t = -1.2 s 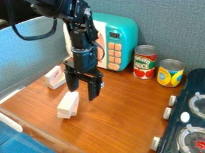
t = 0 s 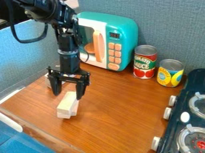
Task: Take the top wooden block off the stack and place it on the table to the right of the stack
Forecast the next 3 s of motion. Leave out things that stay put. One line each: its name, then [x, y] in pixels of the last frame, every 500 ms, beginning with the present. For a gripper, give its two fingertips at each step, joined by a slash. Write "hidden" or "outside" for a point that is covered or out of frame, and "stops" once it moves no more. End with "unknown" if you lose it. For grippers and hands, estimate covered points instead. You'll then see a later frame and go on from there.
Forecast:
light wooden block: [68, 103] [66, 103] [65, 104] [76, 102] [95, 97] [108, 95] [96, 103]
black robot gripper: [56, 95]/[79, 99] [58, 104]/[78, 109] [56, 107]/[74, 111] [67, 103]/[84, 108] [87, 97]/[103, 104] [101, 95]/[116, 102] [89, 105]/[104, 110]

